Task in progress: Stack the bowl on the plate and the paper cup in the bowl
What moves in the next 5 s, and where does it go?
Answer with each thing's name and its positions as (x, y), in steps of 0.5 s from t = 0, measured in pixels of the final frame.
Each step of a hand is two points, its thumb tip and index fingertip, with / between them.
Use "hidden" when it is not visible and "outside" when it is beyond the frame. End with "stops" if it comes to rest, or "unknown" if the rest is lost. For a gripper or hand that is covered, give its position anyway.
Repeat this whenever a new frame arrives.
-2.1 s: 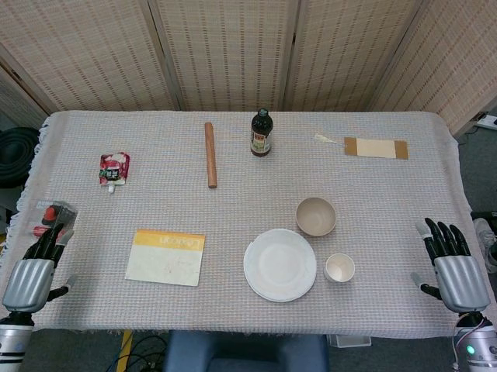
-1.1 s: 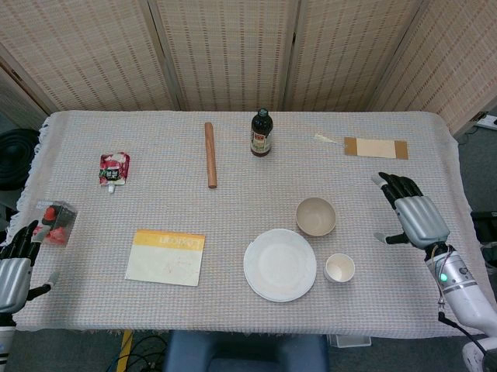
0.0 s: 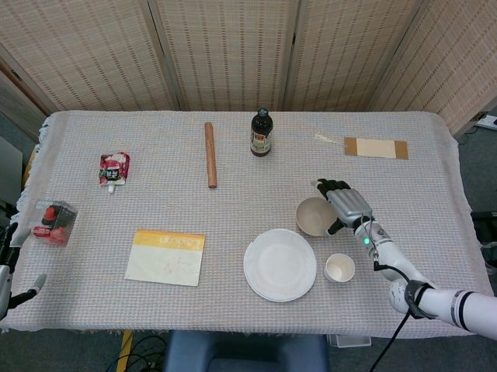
beige bowl: (316, 216) (316, 216) (316, 216) (315, 217) (310, 218) (293, 223) (282, 239) (280, 258) (280, 261) stops
right robot hand: (323, 233)/(312, 182) (318, 237)/(308, 188) (318, 238)/(307, 191) (316, 238)/(305, 192) (310, 236)/(301, 188) (294, 244)/(281, 194) (286, 261)/(266, 211) (286, 279)/(261, 231) (286, 281)/(261, 234) (290, 283)/(264, 236) (290, 283)/(264, 236)

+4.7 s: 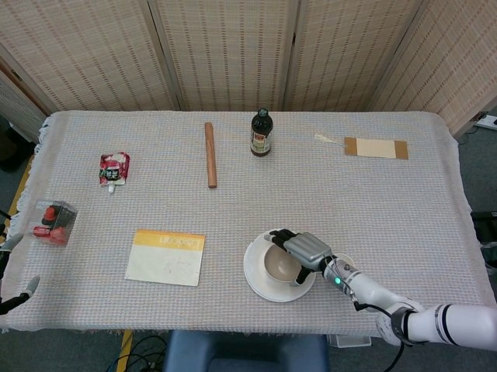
white paper cup: (339, 268) (339, 268) (339, 268) (339, 268) (339, 268) (339, 268) (339, 268) (339, 268) (338, 266) (326, 259) (302, 254)
right robot hand: (291, 284)/(265, 237) (290, 282)/(263, 235) (290, 282)/(264, 235) (296, 283)/(268, 236) (315, 284)/(285, 234) (338, 286)/(310, 239) (343, 287)/(318, 246) (345, 286)/(322, 249) (342, 282)/(324, 251) (331, 274)/(314, 245) (309, 267)/(290, 239)

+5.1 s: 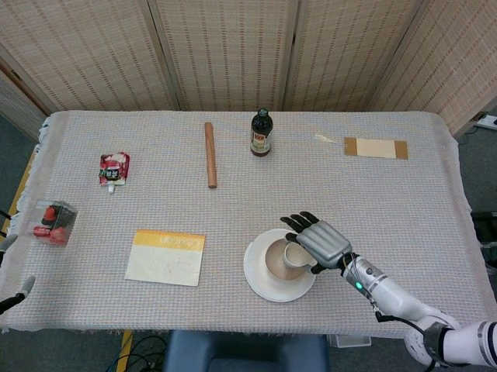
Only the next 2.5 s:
white paper cup: (298, 255) (291, 257) stops
right robot hand: (305, 267)/(286, 240) (297, 269)/(278, 243) (296, 270)/(277, 244) (301, 275)/(274, 235) (328, 265)/(305, 214) (379, 257)/(372, 205)

